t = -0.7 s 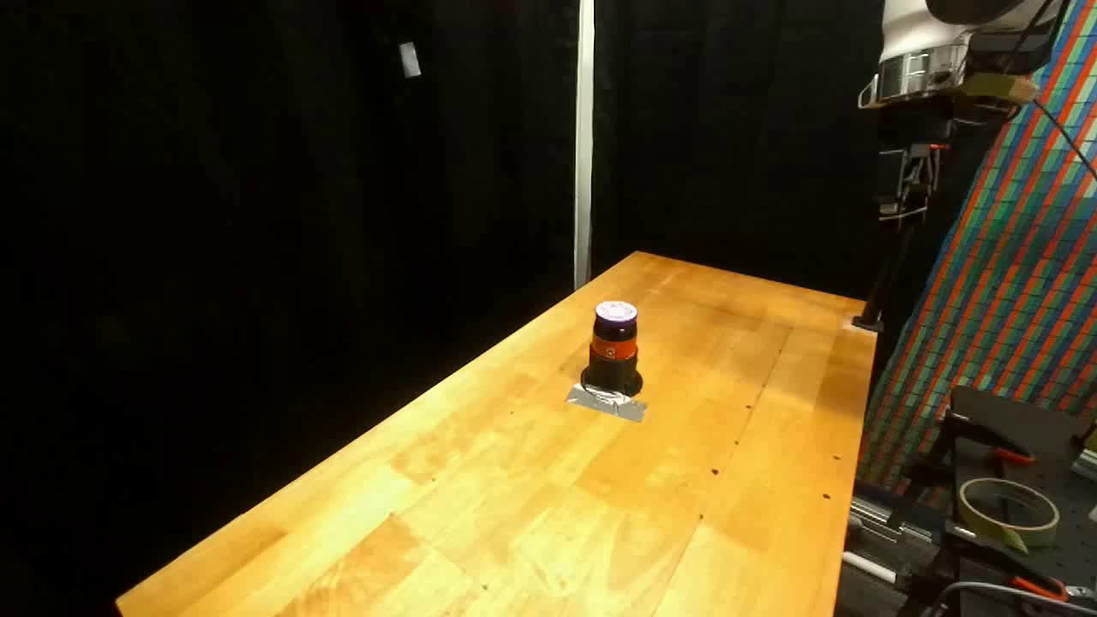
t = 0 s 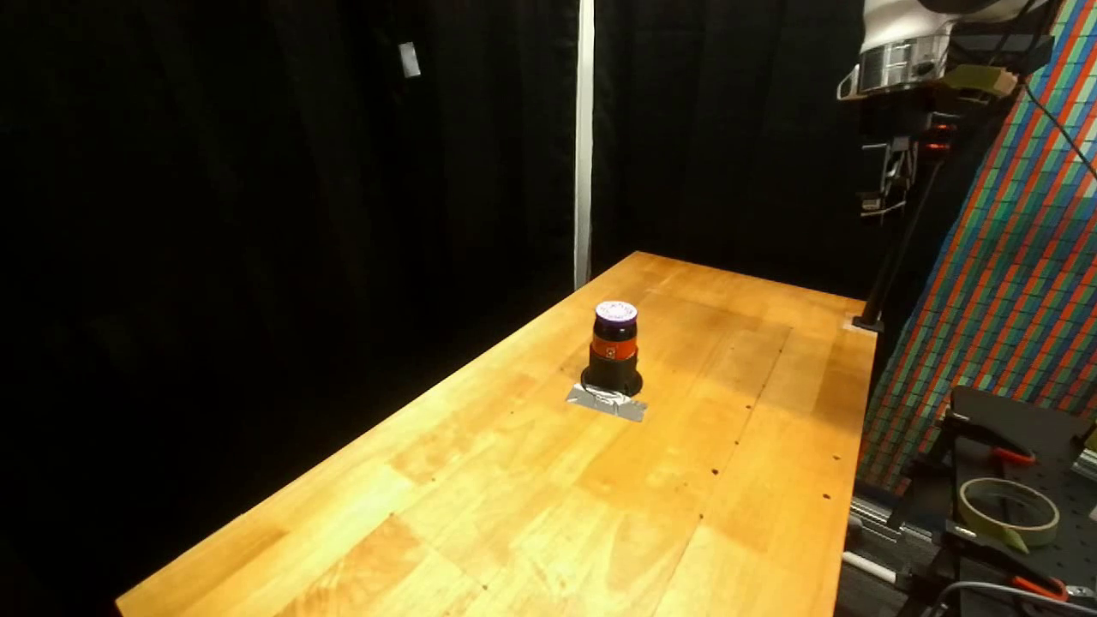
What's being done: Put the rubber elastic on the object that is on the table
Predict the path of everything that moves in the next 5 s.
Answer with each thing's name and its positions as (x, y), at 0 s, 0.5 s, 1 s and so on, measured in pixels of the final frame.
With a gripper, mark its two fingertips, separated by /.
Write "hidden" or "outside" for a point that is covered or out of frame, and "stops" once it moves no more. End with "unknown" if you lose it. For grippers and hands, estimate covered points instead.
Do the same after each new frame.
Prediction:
thin rubber band: (883, 209) (773, 235) (664, 261) (589, 284) (595, 303) (603, 313) (606, 317) (606, 319) (603, 319) (613, 322) (631, 331)
gripper: (894, 219)/(874, 228) (778, 233)/(762, 251) (634, 262)/(609, 281) (601, 277)/(575, 298) (605, 297)/(580, 319) (620, 307)/(597, 329) (619, 316)/(596, 337) (620, 316)/(596, 336) (614, 317)/(589, 335) (628, 319)/(602, 337) (668, 330)/(647, 349)

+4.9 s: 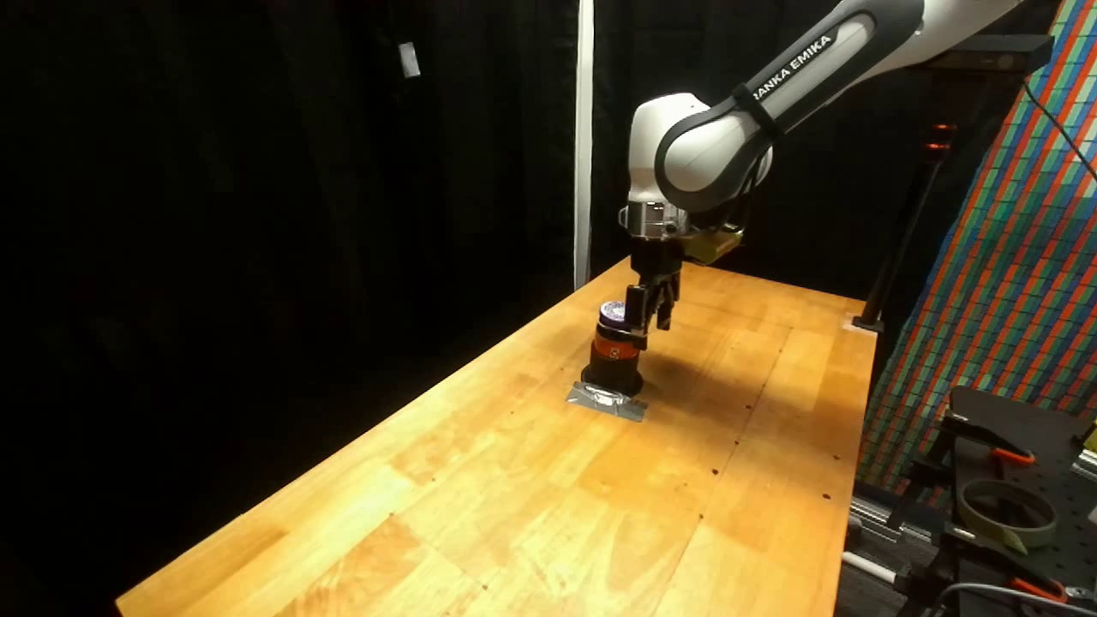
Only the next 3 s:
gripper: (663, 329)/(642, 348) (675, 340)/(664, 352) (662, 346)/(661, 348) (651, 342)/(649, 345) (647, 322)/(646, 324) (652, 312)/(650, 314) (658, 317)/(656, 321)

